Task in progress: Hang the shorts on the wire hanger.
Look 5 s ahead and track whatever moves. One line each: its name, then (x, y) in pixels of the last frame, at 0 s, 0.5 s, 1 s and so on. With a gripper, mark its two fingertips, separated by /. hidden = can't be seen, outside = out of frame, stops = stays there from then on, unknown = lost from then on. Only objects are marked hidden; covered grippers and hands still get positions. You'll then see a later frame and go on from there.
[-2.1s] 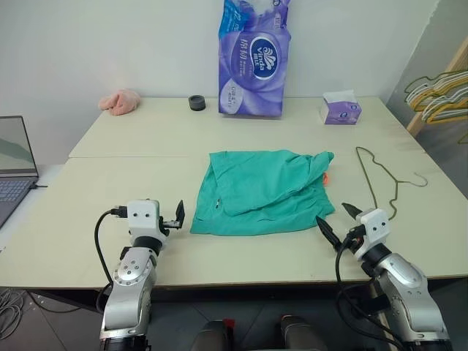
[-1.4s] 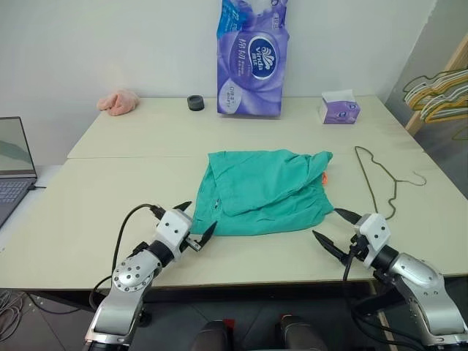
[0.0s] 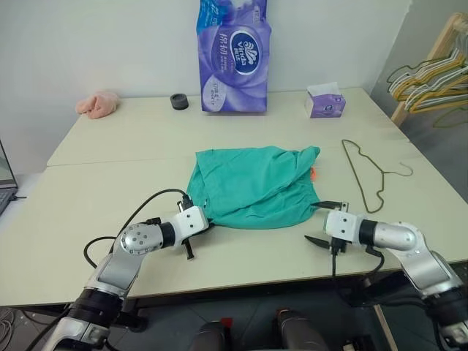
teal shorts: (254, 188) (254, 181) (254, 179) (258, 155) (252, 91) (247, 158) (243, 215) (245, 225) (243, 226) (233, 230) (231, 231)
olive green wire hanger: (371, 174) (371, 174) (373, 169) (372, 166) (359, 156) (364, 161) (369, 165) (374, 167) (376, 167) (360, 161) (358, 160)
left gripper: (214, 220)/(215, 224) (216, 204)/(216, 209) (210, 201)/(211, 206) (214, 135)/(214, 139) (218, 79)/(218, 85) (203, 191)/(204, 197) (193, 283)/(191, 293) (206, 266)/(201, 296) (242, 169)/(253, 202) (250, 164)/(259, 197) (249, 170)/(254, 203)
right gripper: (310, 204)/(304, 235) (300, 195)/(299, 211) (306, 188)/(305, 194) (311, 126)/(311, 131) (303, 74)/(303, 80) (303, 174)/(304, 181) (304, 254)/(306, 265) (320, 235)/(321, 259) (379, 163)/(355, 177) (394, 165)/(376, 172) (378, 165)/(364, 171)

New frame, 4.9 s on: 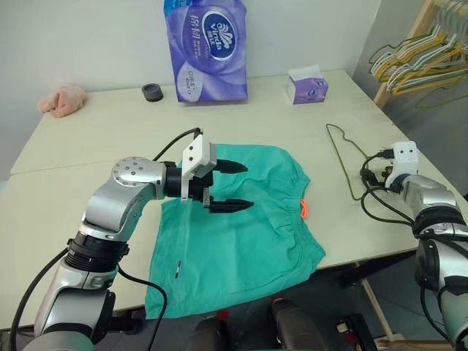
olive green wire hanger: (358, 160) (359, 161) (338, 155) (317, 148) (285, 147) (273, 152) (260, 157) (254, 169) (264, 190) (266, 193) (314, 191)
left gripper: (249, 170)/(254, 203) (249, 170)/(254, 204) (237, 159)/(247, 187) (226, 148)/(239, 171) (217, 141)/(232, 160) (219, 161)/(229, 175) (222, 182)/(227, 190) (220, 200)/(222, 205) (224, 205)/(224, 210) (224, 205)/(224, 209) (212, 181)/(218, 193)
right gripper: (380, 164)/(363, 170) (371, 171)/(367, 174) (356, 159)/(352, 162) (340, 146)/(337, 149) (315, 138)/(314, 142) (302, 145)/(301, 153) (289, 151)/(287, 164) (295, 158)/(291, 191) (301, 189)/(294, 224) (293, 211)/(292, 215) (325, 222)/(324, 225)

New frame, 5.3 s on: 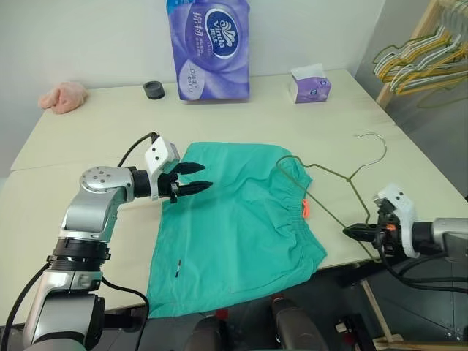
teal shorts: (233, 229) (234, 229) (233, 229) (233, 229) (231, 227) (225, 223) (220, 219) (219, 221) (218, 224) stops
olive green wire hanger: (342, 189) (367, 222) (365, 230) (352, 223) (333, 210) (308, 191) (284, 173) (273, 177) (269, 181) stops
left gripper: (205, 167)/(214, 184) (221, 182)/(224, 201) (225, 186)/(227, 205) (225, 186)/(227, 205) (223, 176)/(226, 198) (216, 151)/(223, 178) (210, 125)/(221, 158) (223, 137)/(226, 173) (226, 158)/(226, 183) (224, 176)/(223, 190) (223, 188)/(222, 196)
right gripper: (344, 229)/(343, 232) (356, 263)/(356, 266) (350, 268)/(349, 271) (339, 258)/(338, 261) (323, 244)/(323, 247) (307, 227)/(306, 230) (290, 210)/(289, 213) (286, 210)/(285, 213) (285, 212)/(284, 215) (293, 207)/(292, 221) (310, 200)/(307, 230)

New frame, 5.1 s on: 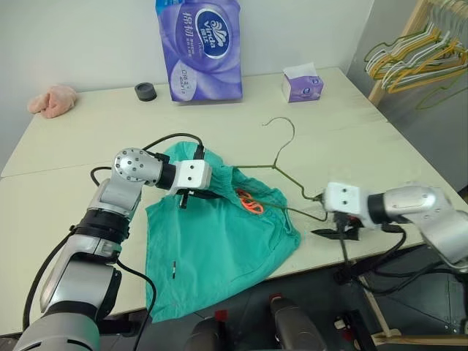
teal shorts: (217, 227) (217, 227) (217, 227) (218, 227) (234, 221) (247, 224) (252, 226) (253, 227) (254, 229) (250, 230) (248, 231)
olive green wire hanger: (270, 178) (266, 173) (265, 168) (264, 163) (267, 140) (269, 151) (260, 164) (251, 175) (249, 189) (251, 187) (254, 190)
left gripper: (223, 191)/(222, 197) (223, 188)/(222, 194) (223, 186)/(222, 192) (223, 183)/(222, 189) (226, 173)/(226, 179) (223, 181)/(224, 186) (217, 187)/(216, 193) (211, 189)/(210, 195) (209, 191)/(208, 197) (215, 192)/(214, 197) (219, 196)/(218, 202)
right gripper: (313, 198)/(310, 232) (311, 203)/(300, 231) (296, 221)/(279, 244) (292, 223)/(278, 236) (306, 208)/(302, 212) (315, 208)/(315, 211) (319, 212)/(319, 215) (319, 214)/(319, 217) (323, 217)/(323, 220) (304, 213)/(302, 216) (309, 206)/(302, 223)

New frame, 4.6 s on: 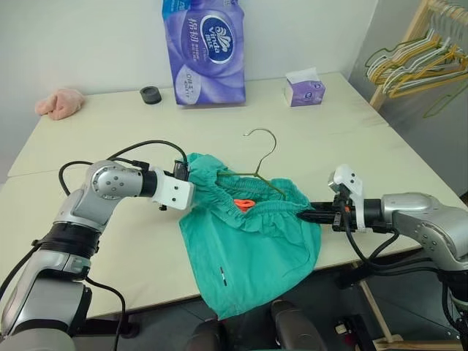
teal shorts: (249, 230) (248, 232) (248, 233) (248, 235) (251, 235) (259, 235) (263, 237) (269, 237) (270, 234) (276, 225) (348, 223)
olive green wire hanger: (252, 186) (255, 191) (257, 192) (258, 192) (261, 189) (268, 186) (274, 186) (285, 189) (283, 181) (307, 170) (406, 180)
left gripper: (216, 192)/(216, 197) (220, 197)/(219, 203) (222, 198)/(220, 204) (224, 197)/(222, 205) (221, 179)/(217, 206) (207, 164)/(208, 196) (210, 162)/(211, 178) (217, 173)/(218, 179) (216, 176)/(218, 191) (202, 168)/(212, 186) (271, 161)/(278, 194)
right gripper: (298, 211)/(296, 215) (311, 205)/(303, 225) (301, 206)/(290, 226) (290, 219)/(285, 228) (287, 222)/(285, 226) (295, 222)/(293, 226) (299, 226)/(298, 230) (310, 230)/(309, 233) (307, 222)/(306, 225) (320, 212)/(319, 215) (401, 224)/(401, 227)

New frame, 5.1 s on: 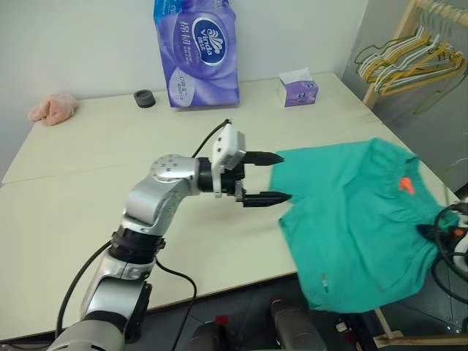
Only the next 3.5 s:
teal shorts: (362, 223) (406, 205) (442, 191) (448, 186) (444, 181) (439, 179) (445, 189) (459, 203)
left gripper: (284, 159)/(292, 196) (337, 128)/(346, 173) (390, 90)/(400, 143) (411, 74)/(419, 131) (425, 76)/(429, 135) (402, 79)/(408, 134) (283, 105)/(304, 137) (169, 142)/(204, 151)
right gripper: (418, 226)/(417, 229) outside outside outside outside outside (394, 119)/(358, 134) (320, 154)/(295, 170)

